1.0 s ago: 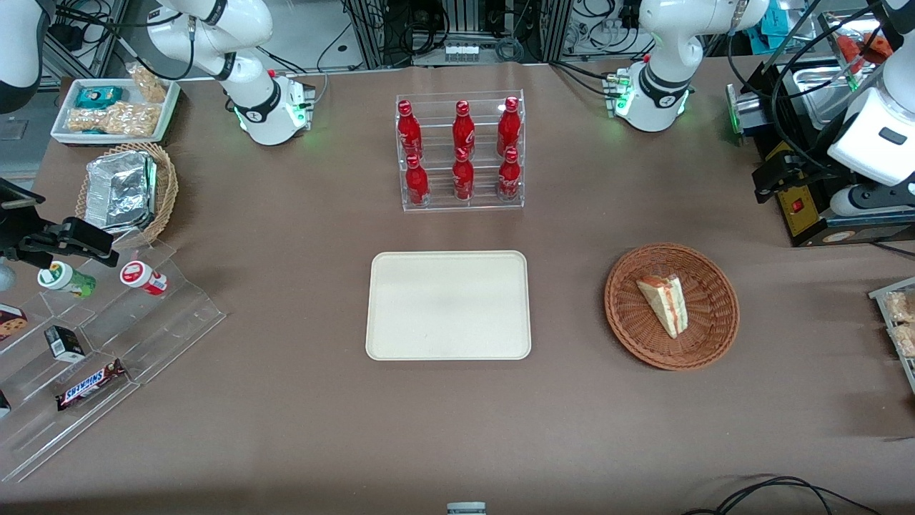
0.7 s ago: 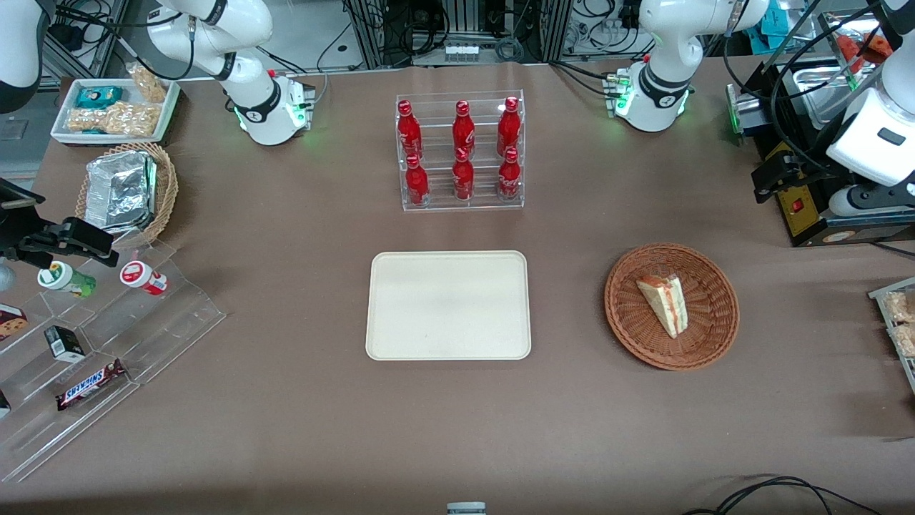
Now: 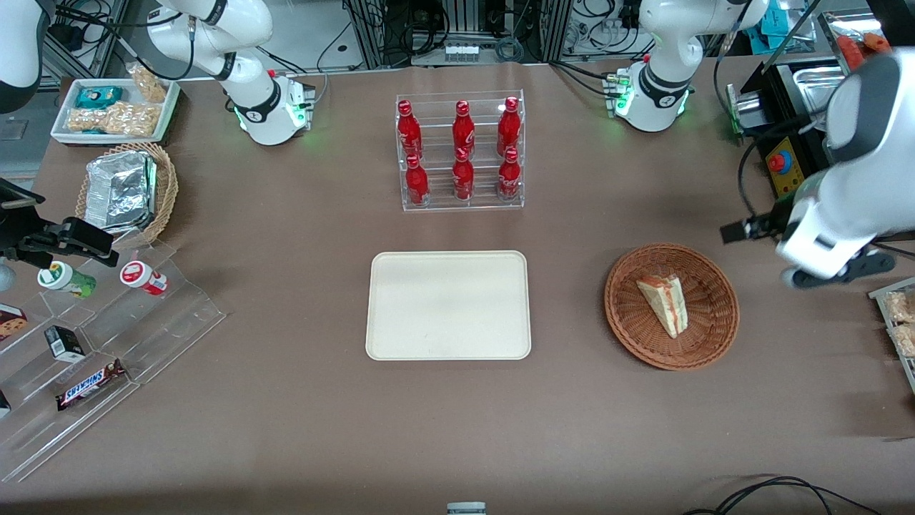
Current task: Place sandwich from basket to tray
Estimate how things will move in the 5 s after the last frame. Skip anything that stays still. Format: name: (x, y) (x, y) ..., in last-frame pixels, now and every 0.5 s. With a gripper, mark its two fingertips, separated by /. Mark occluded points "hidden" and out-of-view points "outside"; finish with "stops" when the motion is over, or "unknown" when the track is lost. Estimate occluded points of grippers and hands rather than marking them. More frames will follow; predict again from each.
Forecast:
triangular sandwich: (665, 305) (665, 305) (665, 305) (665, 305) (665, 305) (665, 309) (649, 311) (555, 308) (488, 311) (453, 313) (453, 313)
gripper: (729, 236)/(782, 223) (691, 297)/(730, 275) (672, 305)/(706, 283) (663, 307)/(695, 284) (650, 305)/(680, 282) (656, 302)/(670, 290) (648, 297)/(654, 293) (517, 269)/(524, 269) (462, 284)/(468, 284) (446, 296)/(466, 292) (472, 311)/(511, 293)

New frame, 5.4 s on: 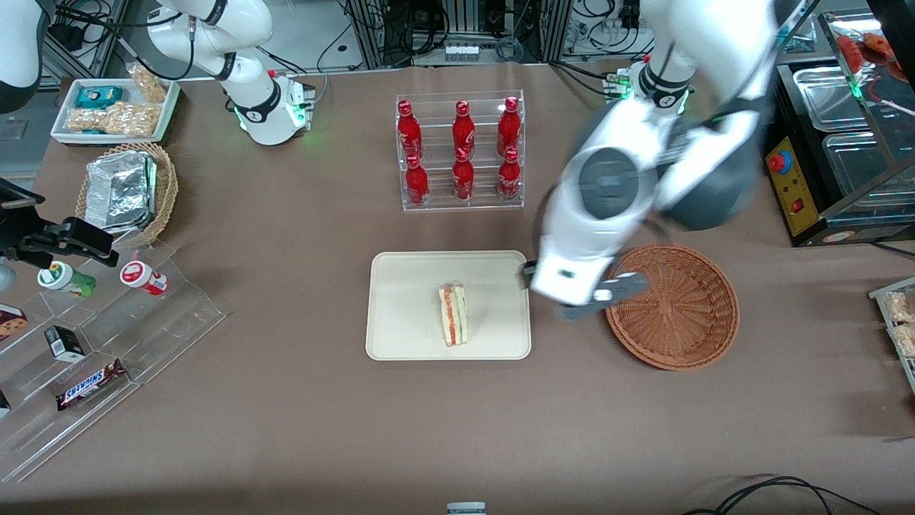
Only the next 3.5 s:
gripper: (537, 283)/(583, 263) (680, 227)/(736, 213) (753, 191)/(809, 178) (769, 176)/(828, 164) (779, 186)/(839, 174) (789, 202)/(850, 190) (778, 200)/(840, 189) (777, 199)/(838, 188)

